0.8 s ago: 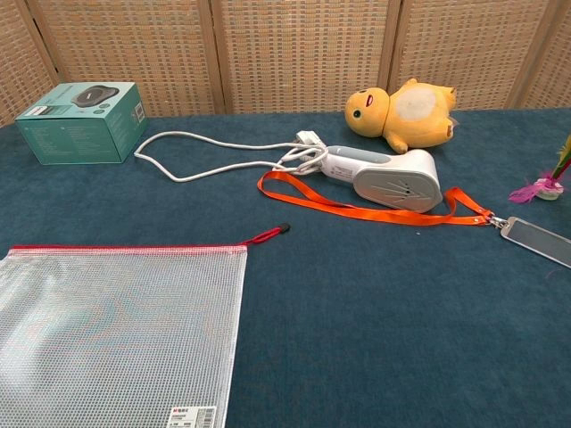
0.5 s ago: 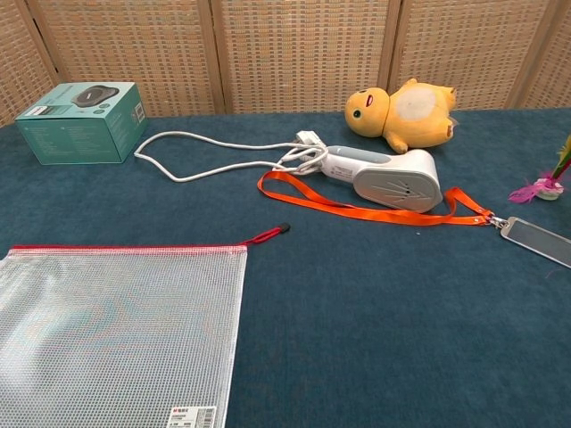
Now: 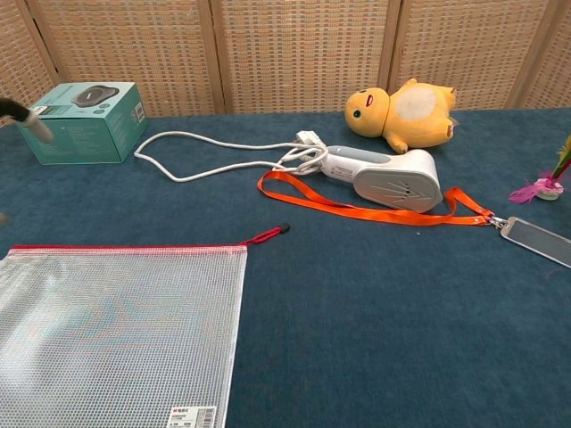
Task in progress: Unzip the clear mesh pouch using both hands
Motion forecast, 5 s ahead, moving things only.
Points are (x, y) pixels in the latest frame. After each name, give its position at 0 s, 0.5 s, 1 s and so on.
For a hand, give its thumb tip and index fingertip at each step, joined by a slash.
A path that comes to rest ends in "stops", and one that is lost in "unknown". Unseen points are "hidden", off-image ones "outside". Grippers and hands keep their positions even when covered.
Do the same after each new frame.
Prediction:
clear mesh pouch with red zipper: (102, 342) (102, 342) (102, 342) (102, 342) (102, 342) (102, 342) (102, 342) (125, 334) (171, 303) (201, 281) (212, 276)
left robot hand: (4, 219)/(49, 138) (159, 219)/(183, 179) (256, 224)/(266, 209) (267, 234)/(274, 220) (271, 240)/(277, 226) (272, 241)/(278, 231) (272, 237)/(276, 233) (279, 208)/(283, 204) (300, 153)/(304, 147) (315, 118)/(319, 111) (323, 111)/(326, 104)
right robot hand: outside outside outside outside outside outside outside outside (528, 219)/(477, 152) (441, 197)/(407, 155) (354, 185)/(342, 165)

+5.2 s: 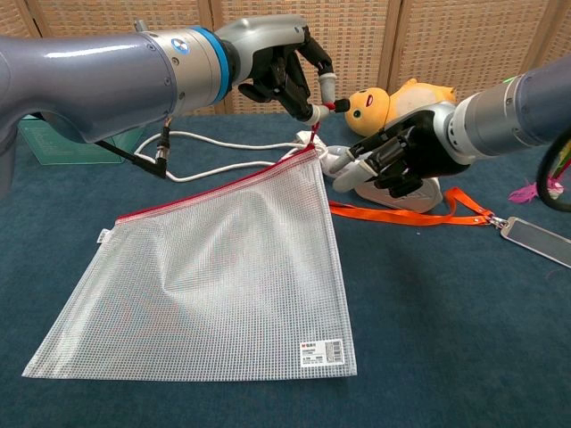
clear mesh pouch with red zipper: (214, 276) (216, 275) (220, 269) (233, 261) (251, 253) (265, 239) (277, 211) (295, 174) (308, 161) (265, 235) (254, 253)
left robot hand: (326, 111)/(328, 104) (323, 107)/(326, 101) (319, 104)/(322, 97) (300, 107)/(305, 100) (266, 117)/(272, 110) (246, 121)/(251, 115) (215, 121)/(219, 114) (153, 122)/(157, 115) (106, 128)/(110, 121) (100, 138)/(112, 74) (82, 134)/(95, 45)
right robot hand: (335, 186)/(331, 170) (313, 175)/(317, 163) (308, 171)/(315, 162) (313, 157)/(319, 151) (320, 137)/(326, 132) (322, 113)/(328, 110) (337, 86)/(343, 84) (377, 60)/(383, 59) (406, 54)/(413, 54) (416, 79)/(422, 59) (436, 95)/(437, 44)

